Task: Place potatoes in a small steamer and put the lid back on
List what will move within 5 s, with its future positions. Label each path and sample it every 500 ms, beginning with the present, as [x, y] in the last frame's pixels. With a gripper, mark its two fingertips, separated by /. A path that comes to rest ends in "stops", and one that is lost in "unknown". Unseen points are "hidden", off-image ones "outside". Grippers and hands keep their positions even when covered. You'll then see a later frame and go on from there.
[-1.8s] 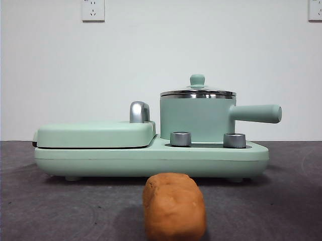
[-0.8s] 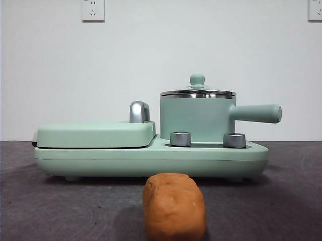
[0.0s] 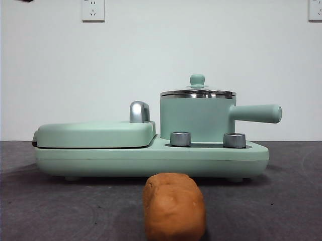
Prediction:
glass lid with green knob: [198, 88] [198, 88] [198, 88] [198, 88] [198, 88] [198, 88] [198, 88] [198, 88] [198, 88] [197, 87] [190, 75]
left gripper: outside outside [77, 3]/[101, 0] outside [181, 46]/[212, 27] [188, 75]/[218, 67] [187, 78]/[217, 72] [190, 85]/[215, 84] [194, 85]/[208, 84] [194, 83]/[208, 82] [185, 68]/[200, 66]

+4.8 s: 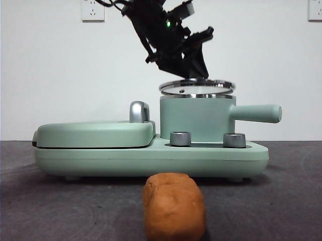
glass lid with green knob: [197, 84] [177, 58] [132, 18] [109, 17] [99, 18] [96, 19] stops
orange-brown potato: [174, 208] [174, 208] [174, 208] [174, 208] [174, 208] [175, 206] [178, 188] [179, 93] [206, 75] [204, 99] hidden
left gripper: [193, 79]/[207, 78] [171, 48]/[188, 45] [125, 10]/[141, 5] [102, 7]/[117, 2] [93, 10]/[108, 5] [90, 11]/[106, 6] stops
right gripper: outside outside outside [198, 66]/[257, 103] [143, 155]/[213, 166] [133, 203]/[198, 199] [153, 193]/[193, 184] [162, 95]/[193, 92] [194, 76]/[217, 74] [193, 99]/[214, 97] [194, 105]/[212, 105]

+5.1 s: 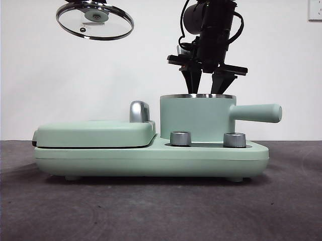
glass lid with green knob: [95, 21] [95, 21] [95, 21] [108, 19] [133, 23] [166, 43] [190, 69] [198, 80] [199, 82] [200, 83] [199, 86]
left gripper: [89, 12]/[104, 7] [89, 12]/[104, 7] [89, 11]/[105, 6] [101, 9]/[117, 4] [127, 13]/[144, 8] [161, 35]/[178, 31] [186, 61]/[202, 58] [194, 72]/[210, 70] [195, 75]/[211, 73] [196, 77]/[211, 75] [196, 83]/[211, 81]
right gripper: [194, 106]/[212, 105] [190, 105]/[216, 105] [179, 59]/[207, 66] [185, 17]/[214, 27] outside outside outside outside outside outside outside

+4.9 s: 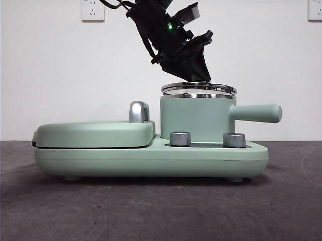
left gripper: [195, 83]/[210, 81] [197, 83]/[213, 82] [199, 83]/[215, 83] [194, 85]/[218, 86] [178, 45]/[208, 34] outside outside outside outside outside outside

